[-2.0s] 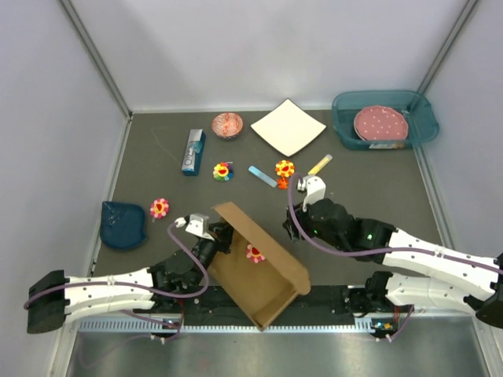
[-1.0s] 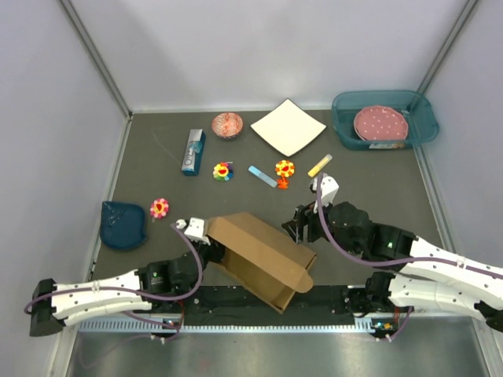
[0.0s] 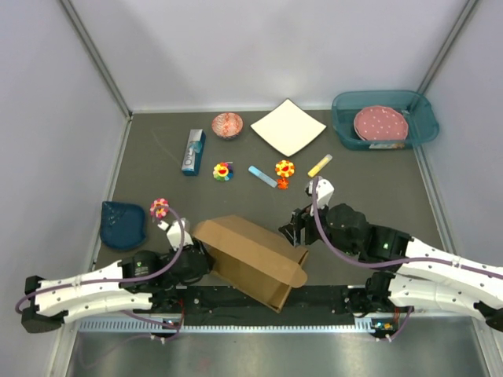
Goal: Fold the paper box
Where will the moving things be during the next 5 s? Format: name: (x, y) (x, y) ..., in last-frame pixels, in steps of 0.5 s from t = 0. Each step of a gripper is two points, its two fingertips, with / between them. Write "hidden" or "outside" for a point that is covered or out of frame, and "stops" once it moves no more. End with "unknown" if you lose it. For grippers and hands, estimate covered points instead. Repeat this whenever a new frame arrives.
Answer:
brown cardboard box: (253, 260) (254, 260) (255, 260) (259, 255) (263, 249) (275, 238) (290, 223) stops
robot's left gripper: (204, 261)/(213, 259) (204, 263)/(213, 260) (210, 247)/(210, 247) (236, 292)/(236, 292) (241, 294)/(241, 294) (252, 265)/(252, 265) (275, 242)/(275, 242) (244, 249)/(250, 250) (222, 228)/(233, 228) (224, 186)/(239, 183) (241, 195)/(258, 194)
robot's right gripper: (280, 227)/(294, 217) (281, 228)/(296, 219) (284, 228)/(299, 218) (287, 228)/(303, 219) (288, 230)/(304, 221) (288, 230)/(304, 221) (299, 217)/(317, 211) (298, 215)/(316, 210) (296, 219)/(313, 215) (309, 211)/(335, 210) (322, 225)/(350, 231)

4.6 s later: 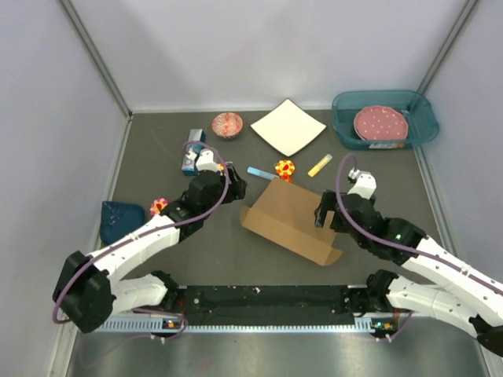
brown cardboard box: (292, 220) (294, 221) (295, 223) (295, 225) (295, 228) (297, 232) (298, 233) (298, 233) (297, 235) stops
robot's left gripper: (228, 186)/(245, 182) (245, 198)/(262, 197) (256, 206)/(266, 205) (251, 208)/(265, 208) (251, 213)/(266, 214) (259, 218)/(267, 219) (247, 223)/(261, 223) (237, 198)/(247, 198) (262, 233)/(269, 234) (251, 215)/(264, 216) (242, 222)/(259, 222)
robot's right gripper: (317, 211)/(345, 214) (322, 227)/(350, 233) (319, 227)/(347, 233) (317, 225)/(344, 231) (317, 225)/(344, 231) (315, 225)/(342, 231) (315, 225)/(342, 230) (331, 213)/(335, 214) (320, 241)/(320, 241) (319, 230)/(330, 233) (325, 232)/(351, 239)

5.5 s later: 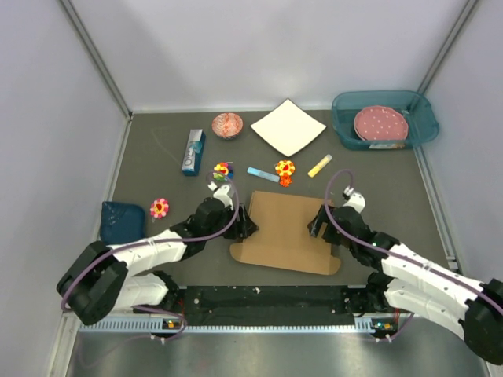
brown cardboard box: (287, 233) (266, 219) (271, 218) (272, 218) (272, 218) (272, 218) (272, 218) (272, 218) (276, 218) (277, 217) (280, 213)
robot's left gripper: (243, 226)/(257, 227) (224, 216)/(236, 213) (230, 217)/(235, 216) (218, 212)/(230, 208) (218, 211)/(218, 211) (229, 214)/(229, 214) (225, 216)/(225, 216) (229, 219)/(229, 219) (232, 218)/(232, 218) (231, 216)/(231, 216) (231, 200)/(231, 200)
robot's right gripper: (310, 225)/(330, 231) (290, 211)/(309, 215) (295, 210)/(313, 213) (306, 200)/(327, 204) (325, 221)/(325, 221) (316, 221)/(316, 221) (316, 223)/(316, 223) (315, 224)/(315, 224) (319, 224)/(319, 224) (325, 213)/(325, 213) (327, 213)/(327, 213)

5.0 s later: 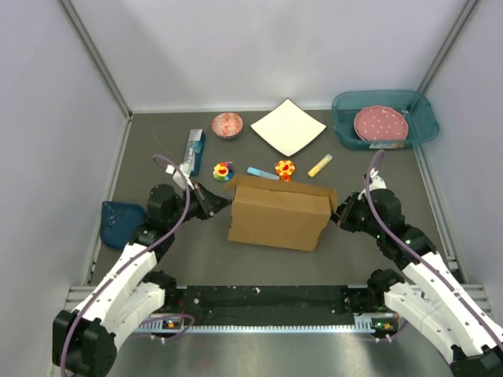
robot's left gripper: (231, 201)/(231, 201) (231, 219)/(231, 219) (212, 210)/(214, 209) (187, 201)/(194, 198) (190, 202)/(199, 200) (191, 202)/(200, 201) (197, 198)/(208, 198) (213, 203)/(223, 209) (223, 210)/(231, 215) (218, 207)/(227, 212) (228, 211)/(229, 211)
robot's right gripper: (327, 213)/(327, 213) (326, 216)/(326, 216) (342, 209)/(346, 210) (337, 211)/(354, 208) (328, 216)/(343, 212) (330, 211)/(333, 210) stops

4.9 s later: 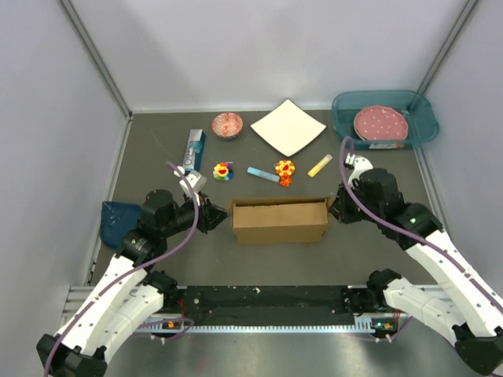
brown cardboard box: (280, 221) (280, 218) (277, 211) (281, 210) (282, 209) (283, 208) (282, 209) (281, 211) stops
robot's left gripper: (227, 211)/(229, 212) (228, 208)/(228, 208) (227, 200)/(227, 200) (233, 195)/(233, 195) (236, 191)/(236, 191) (237, 190)/(237, 190) (239, 190)/(239, 190) (232, 196)/(232, 196) stops

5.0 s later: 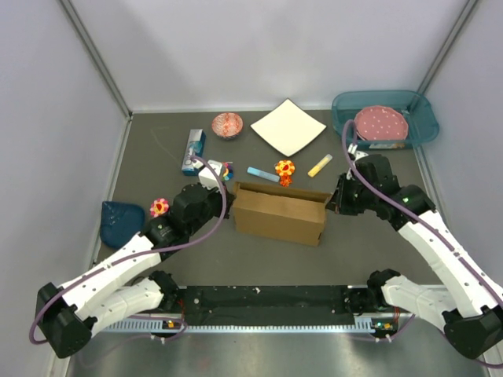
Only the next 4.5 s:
robot's right gripper: (327, 207)/(327, 207) (325, 208)/(325, 208) (325, 208)/(325, 208) (325, 207)/(325, 207) (324, 208)/(324, 208) (328, 215)/(328, 215) (329, 218)/(329, 218) (327, 224)/(335, 224) (336, 206)/(347, 206) (333, 198)/(341, 198)

